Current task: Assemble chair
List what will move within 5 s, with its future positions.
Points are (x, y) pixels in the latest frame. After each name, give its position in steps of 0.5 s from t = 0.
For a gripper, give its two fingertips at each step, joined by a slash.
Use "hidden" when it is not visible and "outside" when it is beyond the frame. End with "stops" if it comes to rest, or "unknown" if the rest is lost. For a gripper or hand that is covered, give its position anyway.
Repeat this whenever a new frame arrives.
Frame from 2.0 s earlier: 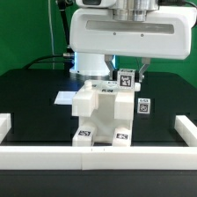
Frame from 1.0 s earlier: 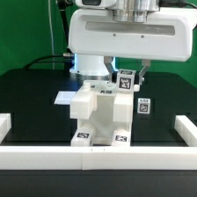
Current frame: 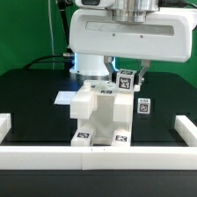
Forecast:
white cube nut with markers: (126, 81) (126, 80) (128, 80) (130, 80) (131, 80) stops
white chair assembly: (104, 113) (106, 113) (107, 112) (109, 112) (110, 112) (110, 112) (110, 112) (110, 112) (107, 111) (109, 112) (111, 112)
gripper: (118, 82)/(134, 83) (119, 81)/(133, 84) (123, 81)/(133, 85) (122, 80)/(136, 86) (118, 79)/(148, 86) (117, 79)/(153, 83) (113, 80)/(150, 82) (116, 81)/(145, 81) (122, 81)/(138, 81) stops

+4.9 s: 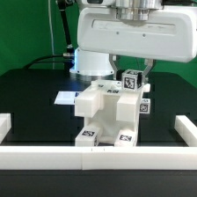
white cube nut with markers: (131, 81) (133, 81) (139, 82) (140, 82) (140, 82) (140, 82) (140, 82) (140, 81) (141, 81) (142, 82) (145, 82)
white chair assembly: (110, 112) (113, 113) (117, 112) (120, 112) (120, 112) (120, 112) (120, 112) (119, 111) (119, 111) (121, 112) (124, 112)
gripper: (123, 80)/(138, 83) (125, 80)/(138, 83) (130, 80)/(139, 84) (131, 79)/(142, 85) (126, 78)/(154, 85) (124, 79)/(160, 84) (122, 80)/(159, 82) (129, 81)/(151, 82) (132, 81)/(148, 82) (132, 80)/(148, 83) (134, 80)/(147, 83)

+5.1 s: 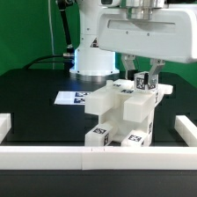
white cube nut with markers: (145, 82) (149, 83) (150, 83) (151, 83) (151, 83) (151, 83) (151, 83) (151, 83) (151, 83) (152, 84) (153, 84)
white chair assembly: (124, 112) (129, 112) (129, 112) (129, 112) (130, 112) (129, 112) (129, 112) (130, 112) (131, 112) (132, 112) (134, 113)
gripper: (134, 80)/(147, 83) (138, 80)/(147, 83) (136, 79)/(152, 85) (137, 80)/(171, 85) (135, 81)/(172, 84) (132, 82)/(169, 83) (142, 83)/(158, 83) (141, 83)/(158, 84) (142, 82)/(158, 84) (144, 82)/(157, 85) (148, 82)/(157, 85)

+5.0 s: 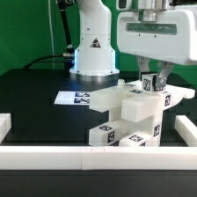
white cube nut with markers: (153, 84) (156, 84) (156, 84) stops
white chair assembly: (134, 113) (136, 113) (136, 113) (136, 113) (136, 113) (136, 113) (136, 113) (136, 113) (136, 113) (137, 113) (138, 112)
gripper: (148, 82)/(157, 85) (147, 81)/(161, 87) (144, 81)/(172, 88) (142, 82)/(177, 87) (140, 83)/(177, 86) (141, 84)/(169, 85) (147, 84)/(163, 85) (147, 84)/(163, 85) (148, 83)/(164, 86) (151, 83)/(164, 86) (154, 83)/(163, 86)

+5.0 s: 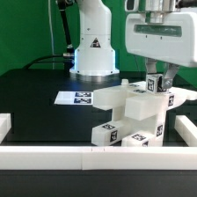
gripper: (154, 83)/(163, 86) (159, 83)/(164, 86) (156, 82)/(168, 89) (151, 82)/(177, 89) (146, 84)/(181, 89) (142, 85)/(179, 87) (151, 86)/(167, 87) (152, 85)/(168, 87) (154, 85)/(168, 88) (156, 85)/(167, 88) (157, 85)/(165, 88)

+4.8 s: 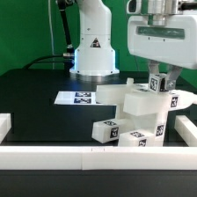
white cube nut with markers: (159, 84) (160, 84) (161, 85) (158, 86) (157, 86) stops
gripper: (157, 85)/(166, 88) (159, 86)/(164, 89) (161, 86)/(162, 89) (161, 84)/(164, 92) (154, 85)/(170, 93) (146, 85)/(176, 92) (139, 86)/(175, 89) (145, 87)/(167, 88) (148, 87)/(164, 88) (149, 86)/(164, 89) (152, 86)/(163, 89)

